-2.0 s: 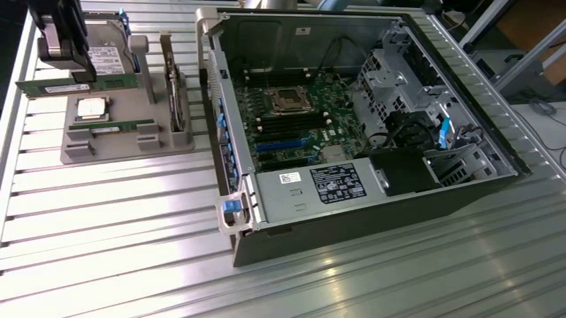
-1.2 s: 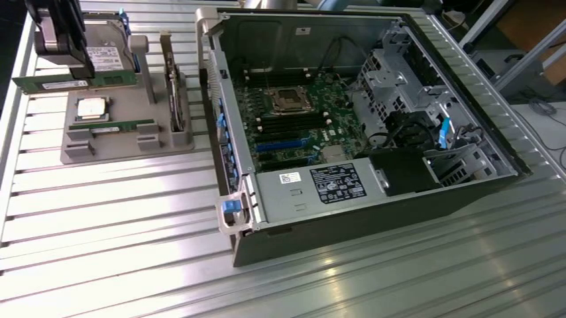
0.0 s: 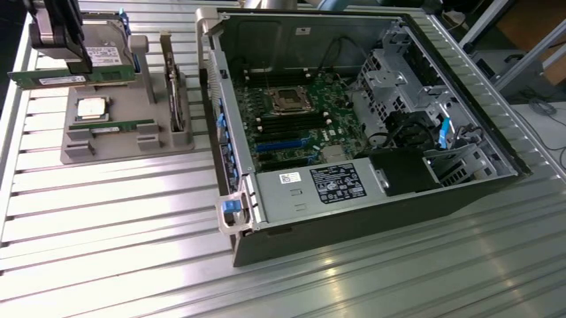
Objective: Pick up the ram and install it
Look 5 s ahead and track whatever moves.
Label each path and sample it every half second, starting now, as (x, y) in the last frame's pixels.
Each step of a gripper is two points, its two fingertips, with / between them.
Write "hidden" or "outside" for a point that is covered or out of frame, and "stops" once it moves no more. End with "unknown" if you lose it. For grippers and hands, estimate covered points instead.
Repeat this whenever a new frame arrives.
green RAM stick: (74, 78) (73, 76) (71, 74) (70, 71) (69, 69) (67, 65) (65, 62) (63, 59) (61, 55) (60, 53) (59, 50)
black robot gripper: (80, 74)/(81, 71) (80, 72)/(80, 68) (78, 70)/(79, 66) (78, 67)/(78, 64) (76, 64)/(77, 61) (74, 61)/(75, 57) (72, 57)/(73, 54) (70, 54)/(71, 50) (69, 50)/(69, 47) (67, 47)/(68, 44) (66, 45)/(67, 42)

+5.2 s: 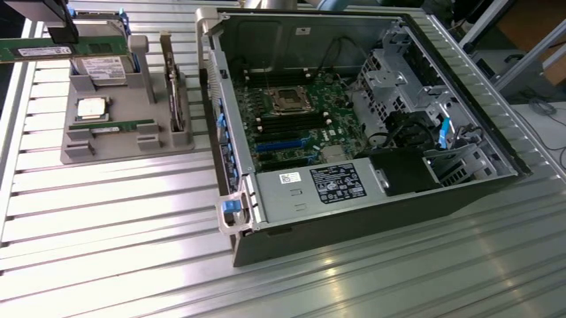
green RAM stick: (58, 49) (58, 49) (60, 49) (62, 49) (69, 49) (76, 49) (82, 49) (87, 49) (91, 49) (94, 49) (98, 49)
black robot gripper: (65, 44)/(66, 41) (65, 44)/(66, 41) (67, 44)/(68, 41) (69, 44)/(70, 41) (76, 44)/(77, 41) (83, 44)/(84, 41) (89, 44)/(90, 41) (94, 44)/(95, 41) (99, 44)/(99, 41) (102, 45)/(103, 42) (106, 45)/(106, 42)

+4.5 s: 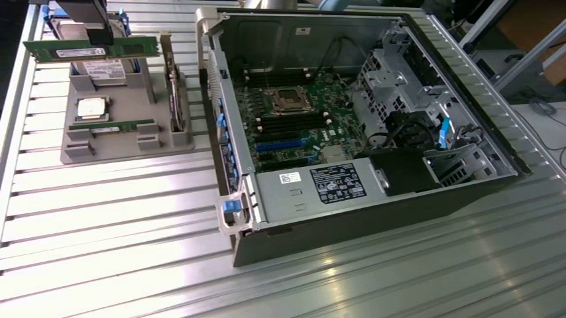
green RAM stick: (94, 49) (98, 49) (102, 49) (106, 49) (111, 49) (116, 49) (120, 49) (125, 49) (129, 49) (132, 49) (135, 49)
black robot gripper: (102, 45)/(103, 42) (106, 45)/(106, 42) (110, 45)/(111, 42) (114, 45)/(115, 42) (119, 45)/(119, 42) (124, 45)/(125, 42) (129, 45)/(130, 42) (134, 45)/(134, 42) (138, 45)/(139, 42) (140, 45)/(141, 42) (143, 45)/(144, 42)

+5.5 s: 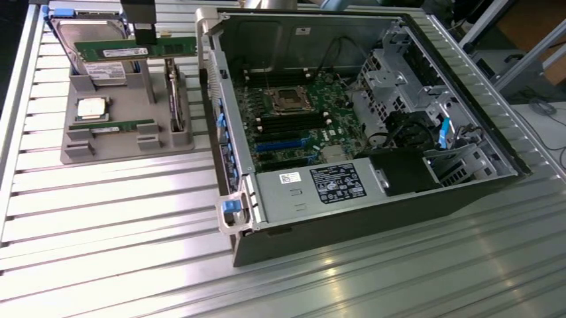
green RAM stick: (138, 49) (141, 49) (145, 49) (148, 49) (151, 49) (155, 49) (158, 49) (162, 49) (165, 49) (169, 49) (172, 49)
black robot gripper: (146, 45)/(147, 42) (149, 45)/(150, 42) (153, 45)/(154, 42) (156, 45)/(157, 42) (159, 45)/(160, 42) (162, 45)/(163, 42) (166, 45)/(166, 42) (170, 45)/(170, 42) (173, 45)/(173, 42) (177, 45)/(177, 42) (180, 45)/(180, 42)

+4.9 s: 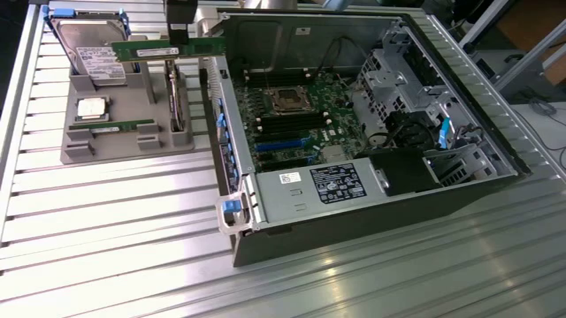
green RAM stick: (172, 49) (176, 49) (180, 49) (184, 49) (188, 49) (192, 49) (196, 49) (201, 49) (205, 49) (211, 49) (218, 49)
black robot gripper: (180, 45)/(180, 42) (184, 45)/(184, 42) (188, 45)/(188, 42) (192, 45)/(192, 42) (196, 45)/(196, 42) (200, 45)/(200, 41) (205, 45)/(205, 41) (210, 44)/(209, 41) (215, 44)/(214, 41) (221, 44)/(220, 41) (228, 44)/(227, 41)

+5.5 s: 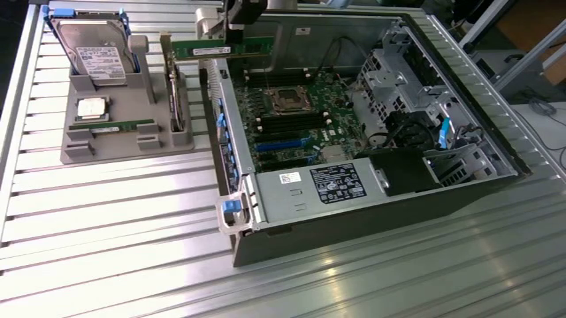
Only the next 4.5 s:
green RAM stick: (224, 49) (228, 49) (233, 49) (237, 49) (241, 49) (246, 49) (250, 49) (253, 48) (257, 48) (261, 48)
black robot gripper: (234, 44)/(233, 41) (239, 44)/(238, 41) (243, 44)/(242, 41) (248, 44)/(246, 41) (252, 44)/(250, 41) (256, 44)/(255, 41) (261, 44)/(259, 41) (265, 44)/(263, 41) (269, 44)/(267, 41) (272, 44)/(271, 41)

